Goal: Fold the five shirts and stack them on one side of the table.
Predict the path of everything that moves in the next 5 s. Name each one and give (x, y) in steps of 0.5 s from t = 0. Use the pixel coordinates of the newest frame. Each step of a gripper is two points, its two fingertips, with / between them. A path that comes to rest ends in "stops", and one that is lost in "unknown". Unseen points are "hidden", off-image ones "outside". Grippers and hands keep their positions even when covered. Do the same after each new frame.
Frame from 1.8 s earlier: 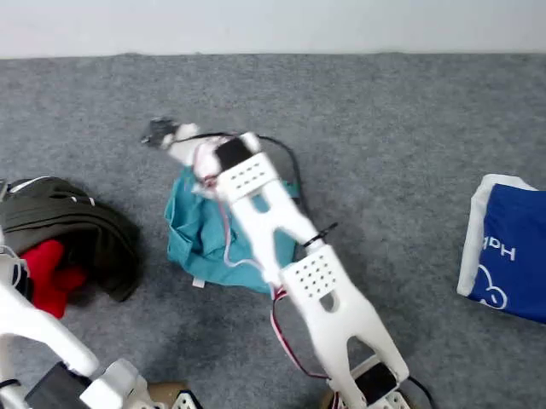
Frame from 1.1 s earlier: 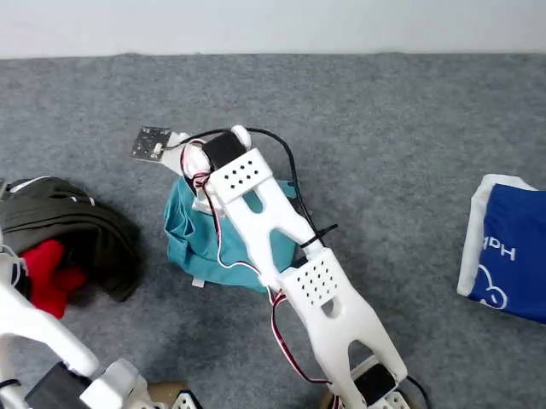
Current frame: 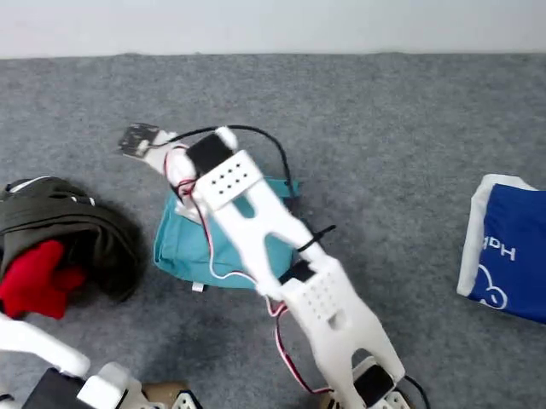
teal shirt: (229, 231) (229, 231) (228, 232) (228, 234) (228, 235) (225, 237) (224, 238) (224, 238) (224, 238) (239, 234) (263, 228)
right gripper: (195, 217)/(200, 212) (264, 262)/(270, 257) (262, 266)/(268, 261) (261, 278)/(267, 273) (231, 252)/(237, 247) (195, 259)/(200, 254) (165, 273)/(171, 268) (224, 198)/(229, 193) (245, 198)/(262, 190) (272, 196)/(289, 187) (301, 192)/(312, 185)

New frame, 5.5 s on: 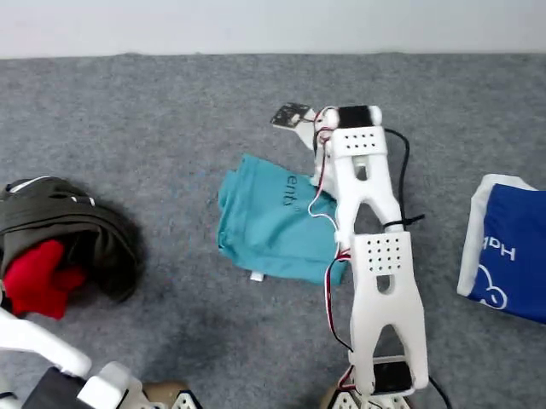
teal shirt: (288, 222) (280, 197) (261, 186) stops
right gripper: (330, 189)/(335, 183) (298, 158)/(299, 150) (276, 150)/(281, 138) (273, 161)/(295, 143) (262, 202)/(279, 187) (255, 235)/(268, 223) (259, 240)/(270, 230) (264, 245)/(273, 238) (260, 211)/(275, 206) (274, 186)/(294, 191) (276, 181)/(297, 189)

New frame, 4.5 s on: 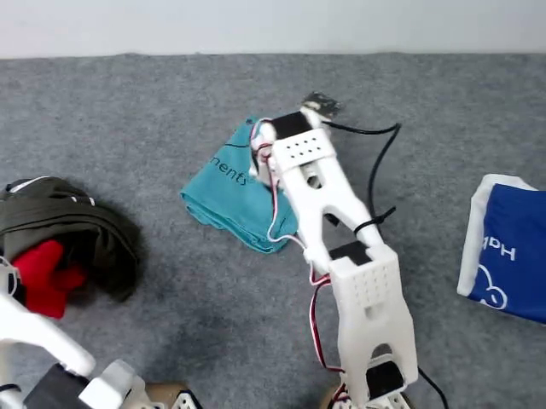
teal shirt: (258, 185) (258, 185) (261, 186) (287, 196) (382, 215) (476, 226) (510, 240) (515, 245) (517, 248) stops
left gripper: (12, 300)/(5, 295) (12, 300)/(5, 295) (12, 300)/(5, 295) (12, 300)/(5, 295) (12, 300)/(5, 295) (12, 300)/(5, 295) (12, 300)/(5, 295) (12, 300)/(5, 295) (12, 300)/(5, 295) (12, 300)/(5, 295) (24, 298)/(9, 293)
right gripper: (274, 186)/(294, 191) (276, 181)/(297, 189) (282, 177)/(300, 187) (313, 180)/(320, 182) (391, 181)/(399, 181) (493, 202)/(501, 204) (537, 217)/(544, 221) outside outside outside outside

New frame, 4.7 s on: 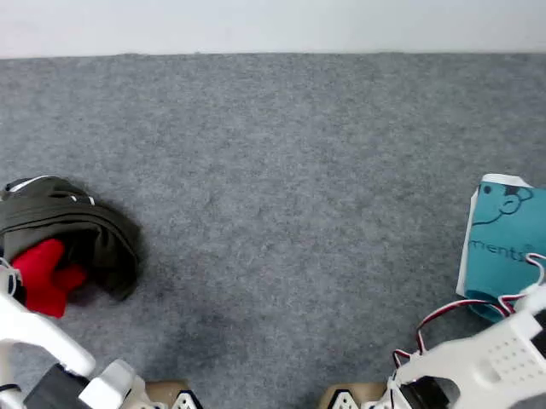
dark olive shirt: (72, 230) (72, 230) (72, 230) (72, 229) (73, 229) (133, 224) (209, 219) (284, 214) (298, 213) stops
red shirt: (44, 260) (44, 260) (44, 260) (44, 260) (44, 260) (46, 257) (48, 254) (50, 251) stops
left gripper: (12, 300)/(5, 295) (32, 297)/(11, 291) (52, 295)/(17, 288) (73, 259)/(50, 254) (95, 223)/(84, 220) (137, 201)/(128, 197) (184, 182)/(174, 176) (232, 164)/(221, 156) (253, 191)/(238, 176) (268, 229)/(247, 205) (283, 268)/(257, 235)
right gripper: outside outside (499, 275)/(514, 275) (484, 281)/(500, 279) (469, 287)/(486, 282) (466, 288)/(483, 283) (466, 288)/(483, 283) (466, 288)/(483, 283) (461, 288)/(477, 283) (454, 289)/(471, 282) (447, 289)/(464, 282)

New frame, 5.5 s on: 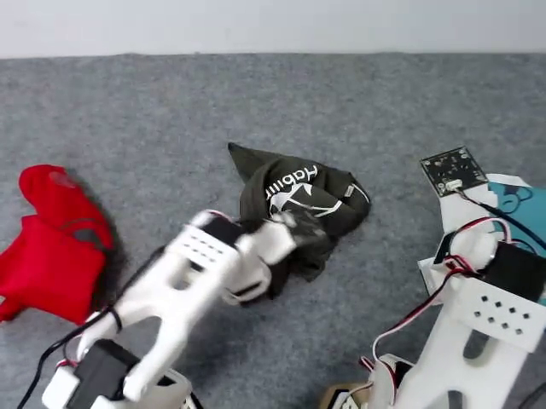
dark olive shirt: (296, 211) (296, 211) (296, 211) (292, 211) (286, 211) (286, 211) (286, 211) (286, 211) (287, 210) (266, 205) (214, 208)
left gripper: (248, 287)/(228, 259) (197, 273)/(173, 249) (241, 272)/(221, 247) (238, 261)/(221, 238) (191, 242)/(176, 222) (212, 262)/(197, 239) (232, 284)/(216, 260) (230, 283)/(220, 269) (224, 265)/(218, 259) (151, 234)/(145, 228) (62, 237)/(57, 230)
right gripper: (445, 290)/(462, 283) (445, 290)/(462, 283) (445, 290)/(462, 283) (445, 290)/(462, 283) (445, 290)/(462, 283) (445, 290)/(462, 283) (445, 290)/(462, 283) (445, 290)/(462, 283) (445, 290)/(462, 283) (418, 283)/(434, 273) (359, 256)/(376, 241)

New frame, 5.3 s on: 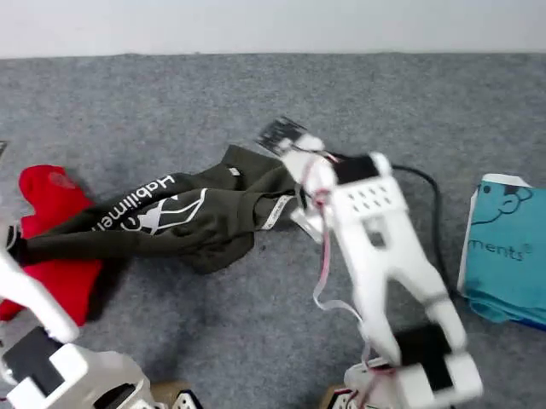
dark olive shirt: (177, 215) (171, 217) (167, 213) (164, 210) (161, 211) (148, 214) stops
left gripper: (20, 255)/(17, 247) (15, 257)/(12, 250) (12, 260)/(9, 252) (10, 262)/(7, 254) (10, 262)/(7, 254) outside outside outside outside outside outside
right gripper: (318, 233)/(336, 216) (249, 228)/(264, 211) (240, 203)/(257, 187) (230, 189)/(248, 172) (211, 220)/(228, 202) (172, 251)/(185, 232) (170, 242)/(185, 223) (187, 254)/(202, 236) (188, 279)/(200, 263) (188, 265)/(200, 250) (188, 252)/(200, 238)

